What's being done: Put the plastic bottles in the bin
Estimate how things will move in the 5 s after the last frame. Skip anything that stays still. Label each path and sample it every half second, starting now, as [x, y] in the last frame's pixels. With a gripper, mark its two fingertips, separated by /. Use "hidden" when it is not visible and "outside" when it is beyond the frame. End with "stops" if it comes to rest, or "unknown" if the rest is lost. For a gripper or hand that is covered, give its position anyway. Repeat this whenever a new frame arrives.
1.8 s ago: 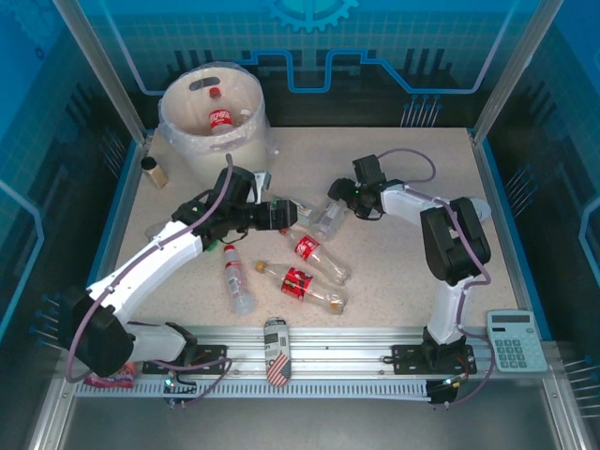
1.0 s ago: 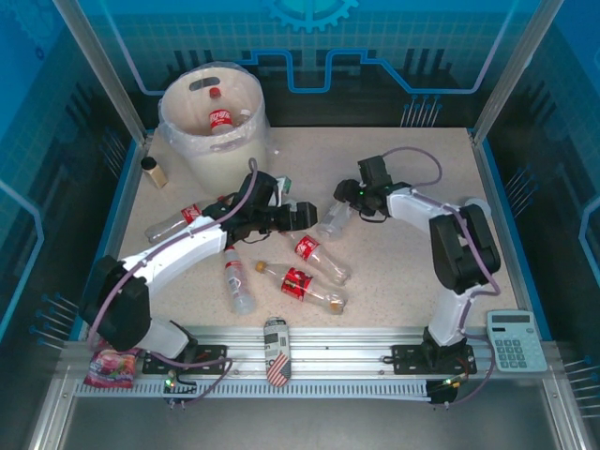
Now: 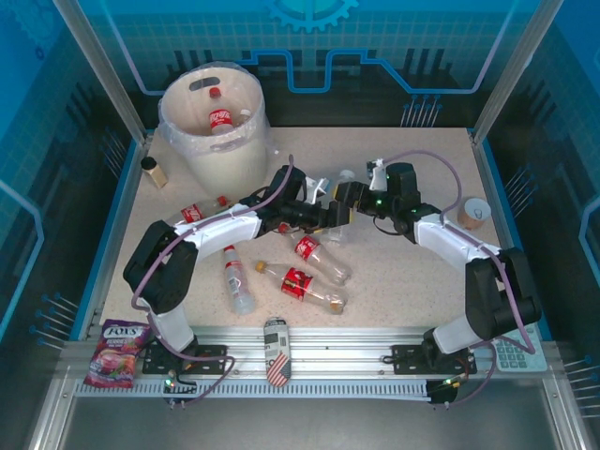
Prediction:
clear bottle with white cap: [341, 207] [340, 205] [339, 187] [330, 135] [250, 81] [217, 94] [226, 104] [232, 117] stops
robot's left gripper: [334, 226]/[352, 221] [335, 226]/[348, 222] [334, 226]/[347, 223] [323, 155]/[336, 154] [218, 84]/[234, 81] [213, 119]/[229, 115] [211, 124]/[235, 120] [210, 119]/[236, 115] [190, 102]/[221, 101] [194, 164]/[222, 157] [236, 222]/[255, 205]
robot's right gripper: [335, 192]/[347, 197] [333, 190]/[347, 196] [350, 171]/[367, 179] [369, 179]/[387, 189] [370, 182]/[388, 192] [370, 187]/[390, 197] [370, 189]/[390, 199] [370, 191]/[390, 201] [339, 192]/[366, 189] [300, 214]/[323, 195] [294, 223]/[316, 205]

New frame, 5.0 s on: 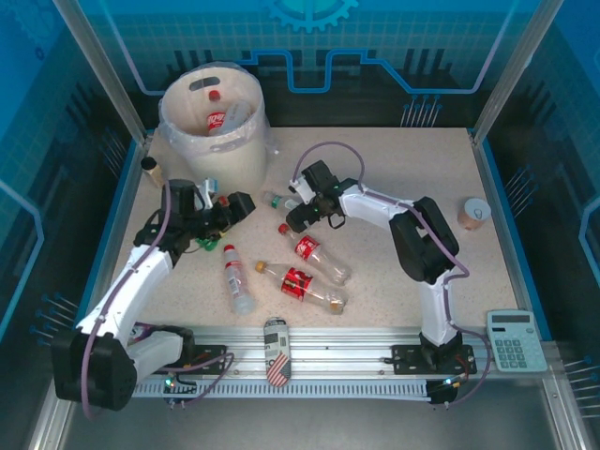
small clear bottle with green neck and white label: [292, 208] [292, 207] [298, 197] [306, 204] [303, 204] [306, 202] [309, 205] [279, 135] [223, 106] [210, 107] [205, 116]
robot's left gripper: [235, 221]/[255, 205] [248, 222]/[265, 203] [259, 216]/[273, 196] [279, 210]/[291, 190] [288, 199]/[294, 189] [289, 197]/[293, 189] [291, 195]/[297, 188] [235, 89]/[243, 83] [190, 82]/[200, 76] [193, 90]/[205, 85] [198, 112]/[222, 105]
robot's right gripper: [294, 222]/[316, 205] [297, 223]/[315, 211] [304, 213]/[320, 204] [312, 221]/[327, 212] [308, 221]/[324, 212] [303, 223]/[326, 210] [328, 192]/[356, 181] [345, 192]/[374, 188] [344, 196]/[372, 193] [344, 200]/[372, 197] [342, 205]/[369, 202]

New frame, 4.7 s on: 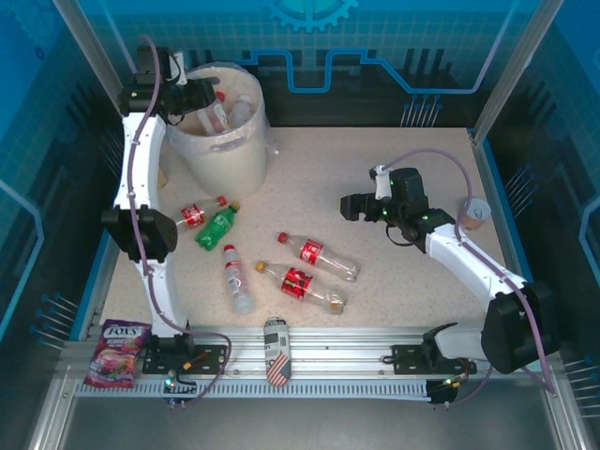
small clear bottle with green neck and white label: [209, 111] [202, 120] [194, 128] hidden hidden [193, 128] stops
Coca-Cola bottle with red cap: [321, 257] [321, 256] [322, 255] [322, 255] [322, 250] [323, 244] [328, 238] [328, 225] [322, 220] [322, 215] [300, 190]
robot's left gripper: [196, 100]/[210, 95] [199, 113]/[224, 105] [194, 108]/[220, 100] [206, 126]/[229, 117] [248, 202]/[266, 187] [260, 227]/[276, 209] [276, 224]/[288, 204] [296, 226]/[305, 204] [317, 222]/[325, 203] [319, 218]/[326, 205] [320, 198]/[331, 191]
robot's right gripper: [344, 202]/[372, 199] [341, 206]/[368, 203] [338, 219]/[366, 211] [336, 257]/[361, 238] [329, 269]/[352, 250] [327, 262]/[345, 249] [332, 256]/[347, 247] [330, 242]/[342, 235] [322, 236]/[334, 230] [318, 234]/[337, 226] [341, 205]/[367, 202]

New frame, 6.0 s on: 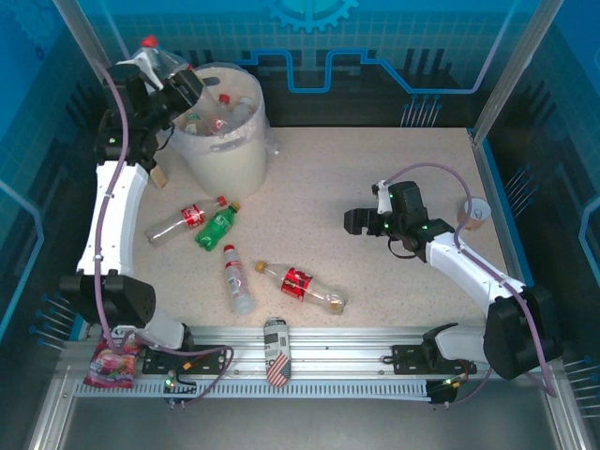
Coca-Cola bottle with red cap: [189, 88] [192, 98] [203, 108] [212, 115] stops
Coca-Cola bottle with yellow cap: [303, 287] [303, 287] [303, 287] [303, 287] [303, 287] [303, 287] [303, 286] [301, 284] [303, 273] [315, 233] [315, 218]
robot's left gripper: [185, 87]/[197, 79] [183, 86]/[194, 78] [201, 108]/[218, 98] [201, 116]/[223, 106] [215, 112]/[234, 105] [216, 107]/[239, 99] [194, 114]/[221, 105] [195, 152]/[220, 140] [201, 169]/[224, 156] [204, 173]/[224, 157] [282, 191]/[301, 176]
robot's right gripper: [348, 218]/[375, 217] [350, 222]/[378, 221] [350, 223]/[378, 221] [345, 227]/[373, 224] [342, 228]/[370, 225] [330, 241]/[356, 228] [317, 293]/[335, 266] [318, 302]/[334, 276] [314, 295]/[326, 276] [319, 266]/[332, 254] [309, 227]/[321, 221]

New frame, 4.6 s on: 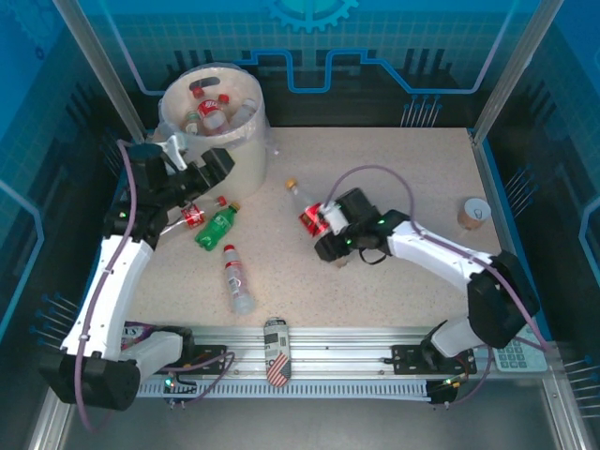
Coca-Cola bottle with yellow cap: [318, 224] [315, 216] [312, 208] [308, 201] [266, 141] [223, 82] [199, 74] [224, 82] [225, 87] [227, 89] [232, 88]
robot's left gripper: [213, 174]/[233, 158] [290, 193]/[309, 178] [301, 192]/[316, 180] [303, 192]/[315, 182] [298, 174]/[311, 165] [212, 73]/[222, 60] [184, 66]/[194, 51] [214, 80]/[224, 66] [211, 91]/[232, 72] [206, 88]/[223, 77] [214, 98]/[231, 89]
robot's right gripper: [320, 250]/[334, 241] [307, 229]/[319, 224] [301, 228]/[311, 224] [299, 229]/[315, 222] [339, 200]/[359, 193] [343, 213]/[366, 209] [346, 220]/[370, 215] [344, 226]/[369, 220] [342, 228]/[368, 221] [339, 231]/[364, 224] [337, 232]/[362, 225]

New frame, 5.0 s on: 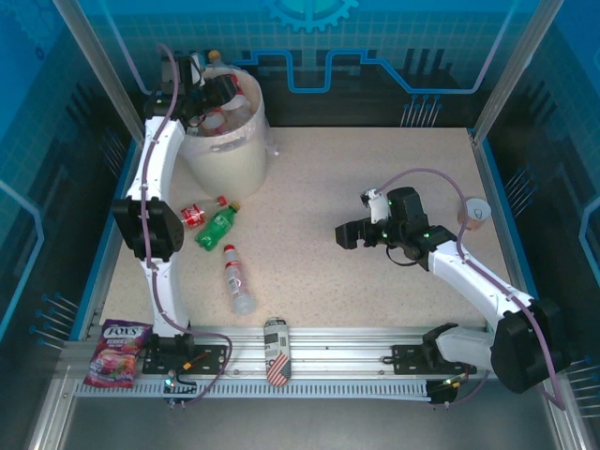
water bottle with red cap and white label: [237, 280] [237, 280] [237, 280] [237, 280] [237, 280] [238, 280] [243, 274] [251, 235] [254, 159] [226, 112] [176, 84]
robot's left gripper: [214, 98]/[231, 89] [192, 88]/[221, 77] [159, 140]/[195, 132] [209, 252]/[239, 239] [222, 291]/[249, 276] [229, 288]/[250, 276] [231, 286]/[248, 277] [255, 253]/[270, 247] [274, 175]/[290, 171] [190, 100]/[206, 91] [171, 96]/[187, 87]
robot's right gripper: [337, 232]/[362, 225] [340, 223]/[367, 217] [340, 218]/[368, 214] [338, 203]/[366, 201] [337, 205]/[365, 203] [340, 211]/[367, 209] [340, 211]/[367, 210] [340, 211]/[368, 210] [341, 209]/[369, 208] [344, 210]/[373, 208] [347, 211]/[376, 210]

